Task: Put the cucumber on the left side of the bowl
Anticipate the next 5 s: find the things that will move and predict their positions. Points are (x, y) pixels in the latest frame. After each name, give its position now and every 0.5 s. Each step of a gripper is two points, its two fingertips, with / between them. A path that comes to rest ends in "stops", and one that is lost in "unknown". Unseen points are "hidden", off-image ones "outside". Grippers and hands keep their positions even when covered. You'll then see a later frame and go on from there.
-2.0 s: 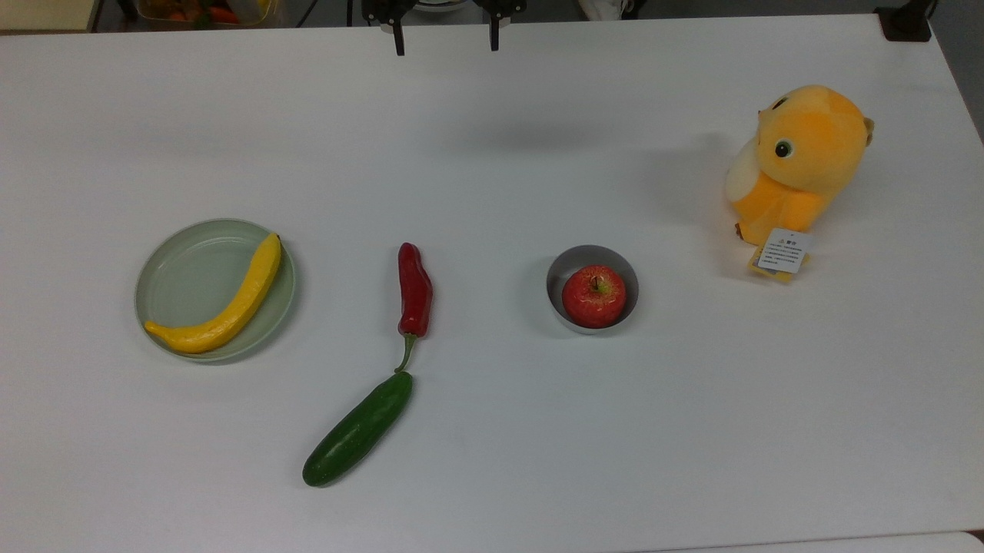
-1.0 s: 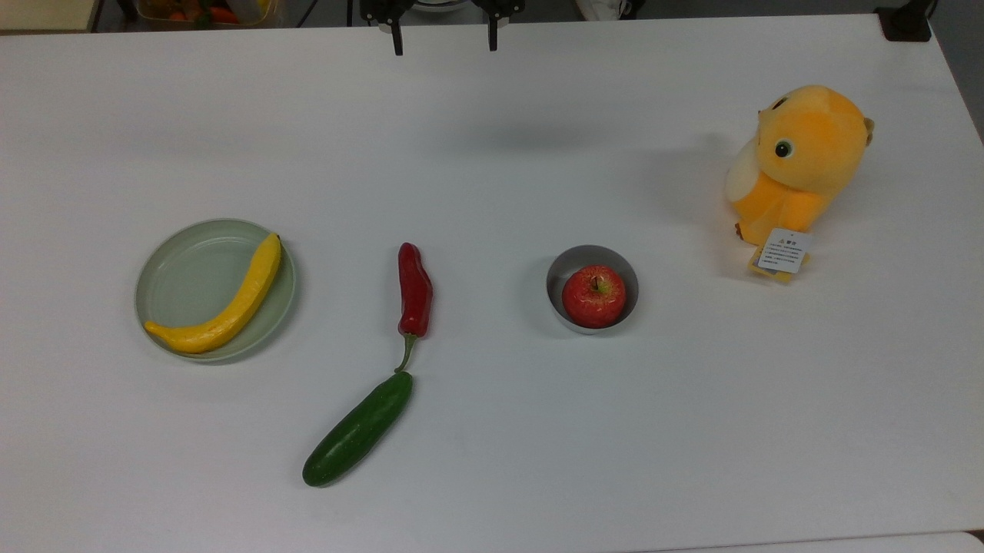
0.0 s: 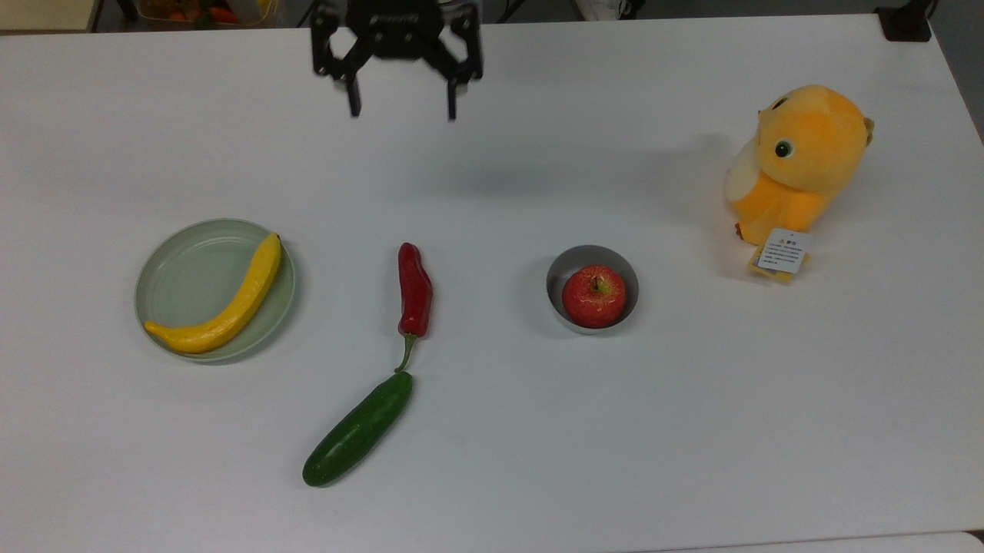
green cucumber: (358, 430) (358, 430) (358, 430) (358, 430) (358, 430) (358, 430) (358, 430) (351, 444) (349, 444) (335, 431) (359, 374)
gripper: (359, 112)/(448, 115) (296, 219)/(379, 244) (290, 308)/(362, 342) (311, 368)/(374, 400) (329, 395)/(387, 426) (332, 406)/(391, 437) (336, 408)/(392, 438) (348, 422)/(382, 437) (349, 423)/(380, 437) (331, 416)/(365, 430) (341, 358)/(379, 373)

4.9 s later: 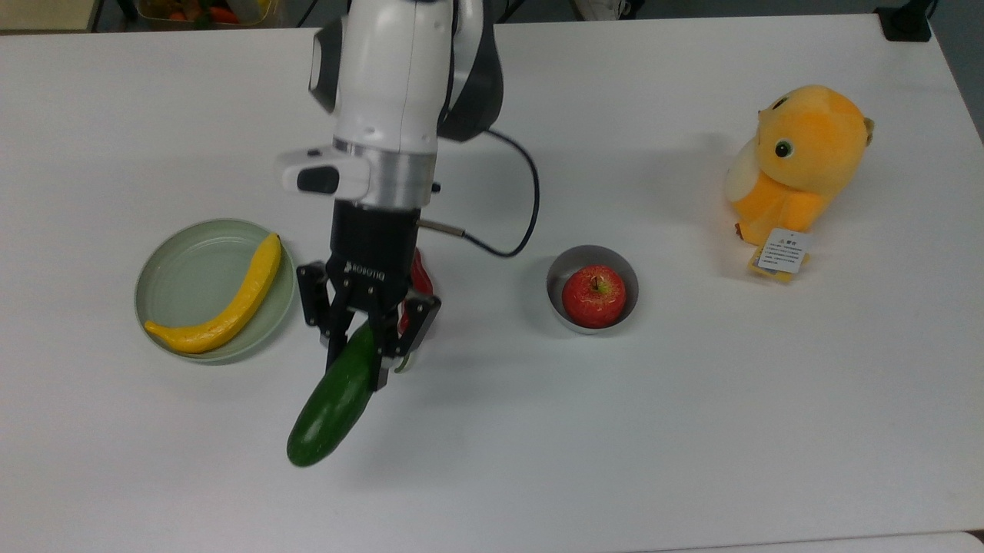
green cucumber: (337, 393) (425, 318) (556, 267) (643, 252) (667, 267) (670, 277) (660, 284) (652, 287) stops
gripper: (333, 378)/(370, 393) (417, 302)/(456, 316) (553, 237)/(594, 247) (629, 234)/(668, 239) (661, 250)/(697, 251) (655, 264)/(689, 263) (643, 263)/(696, 263) (630, 261)/(701, 262) (597, 232)/(676, 242) (543, 106)/(627, 129) outside/(534, 32)

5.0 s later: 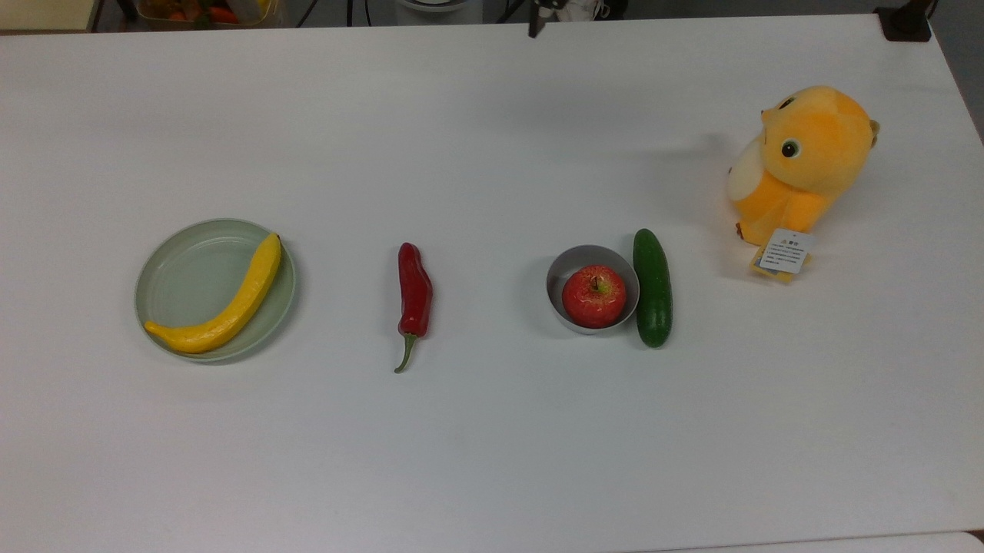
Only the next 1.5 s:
gripper: outside/(534, 32) outside/(494, 7) outside (391, 22)/(481, 16)

